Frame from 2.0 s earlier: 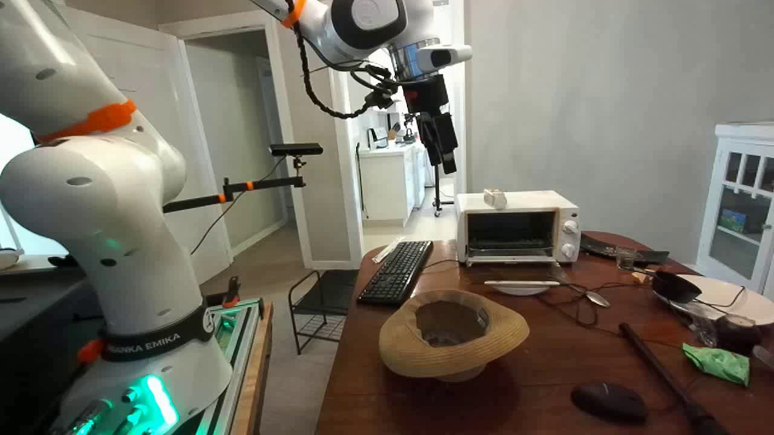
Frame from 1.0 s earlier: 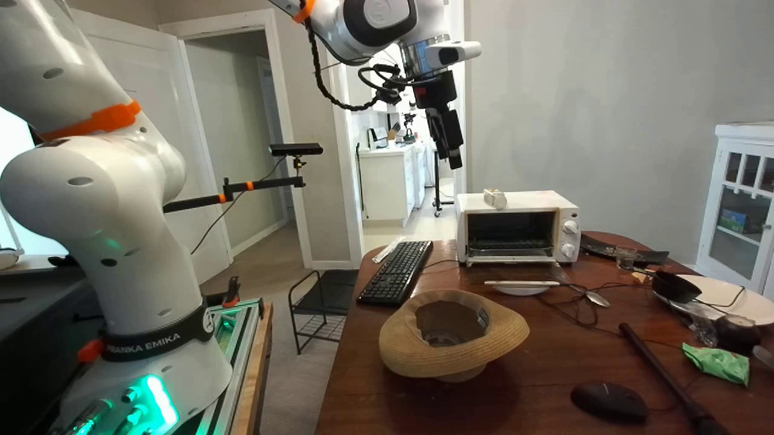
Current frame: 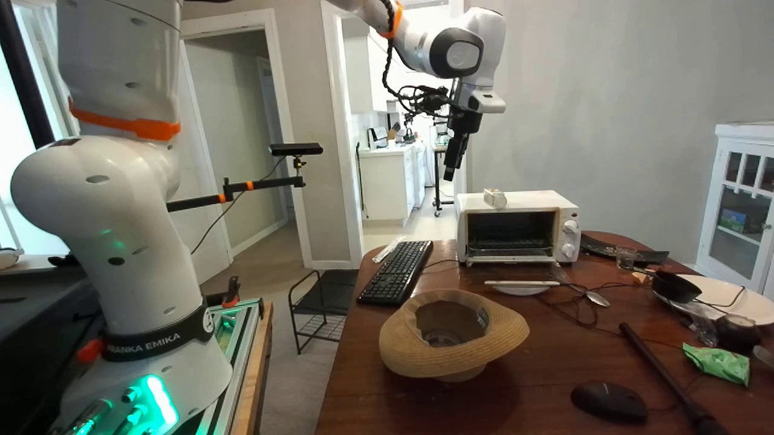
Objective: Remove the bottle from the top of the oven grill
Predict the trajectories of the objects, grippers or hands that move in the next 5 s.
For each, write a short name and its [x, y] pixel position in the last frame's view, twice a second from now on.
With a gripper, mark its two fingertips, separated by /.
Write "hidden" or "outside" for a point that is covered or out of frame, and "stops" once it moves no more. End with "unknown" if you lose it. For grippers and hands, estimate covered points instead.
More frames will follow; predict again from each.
gripper: [449, 181]/[455, 169] [463, 182]/[476, 172] [473, 177]/[494, 170] [469, 186]/[493, 183] [466, 188]/[490, 186] [457, 194]/[481, 196] [450, 184]/[473, 186] [456, 184]/[479, 184] [464, 186]/[488, 184] [458, 191]/[482, 189] [461, 185]/[485, 182]

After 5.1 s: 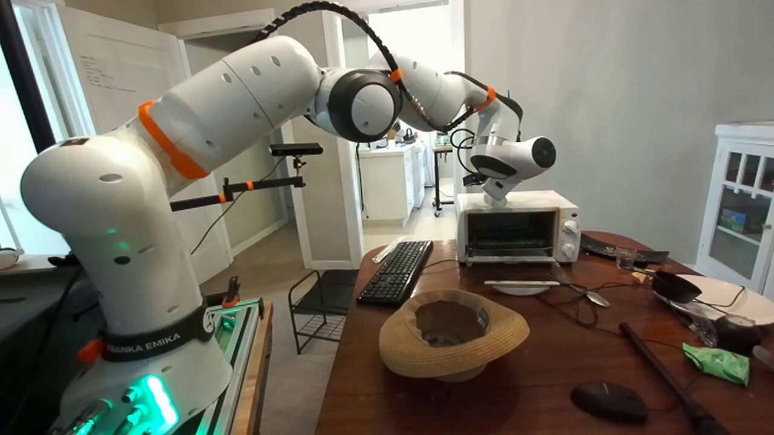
small clear spice bottle: [495, 198] [495, 198] [495, 198] [505, 195] [532, 182] [559, 181] [566, 211] [554, 248] [535, 283] [548, 283] [572, 278]
gripper: [466, 185]/[491, 183] [476, 195]/[501, 192] [481, 199]/[499, 197] [489, 199]/[502, 198] [522, 189]/[535, 184] [552, 187]/[567, 182] [559, 214]/[576, 212] [539, 262]/[556, 266] [525, 288]/[540, 292] [539, 290]/[555, 290] [565, 287]/[580, 282]

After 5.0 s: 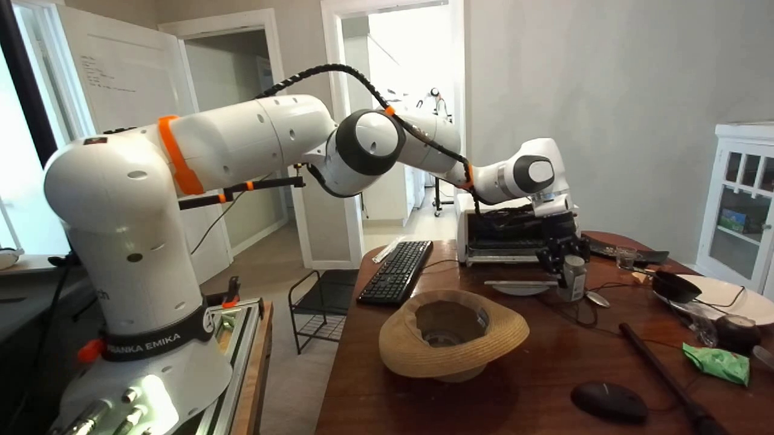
small clear spice bottle: [572, 278] [578, 282] [573, 288] [576, 294] [577, 297] [565, 294] [554, 291] [542, 288] [538, 291] [546, 294] [552, 296]
gripper: [565, 287]/[580, 282] [572, 290]/[587, 285] [567, 296]/[581, 291] [570, 303]/[585, 297] [571, 306]/[586, 300] [572, 292]/[587, 288] [557, 290]/[573, 289] [535, 295]/[549, 295] [529, 297]/[544, 297] [536, 300]/[551, 298] [548, 304]/[563, 301]

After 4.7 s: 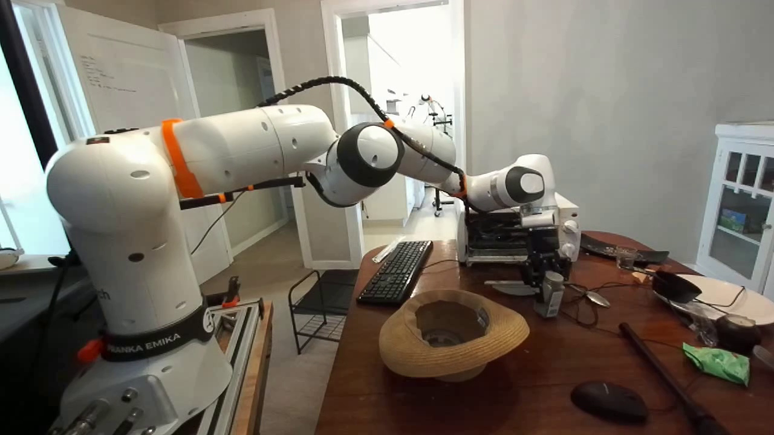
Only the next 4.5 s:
gripper: [542, 302]/[557, 299] [548, 304]/[563, 301] [552, 308]/[566, 304] [551, 308]/[566, 305] [541, 307]/[569, 302] [544, 295]/[572, 290] [549, 267]/[579, 261] [549, 254]/[580, 250] [565, 235]/[586, 230] [589, 233]/[593, 226]

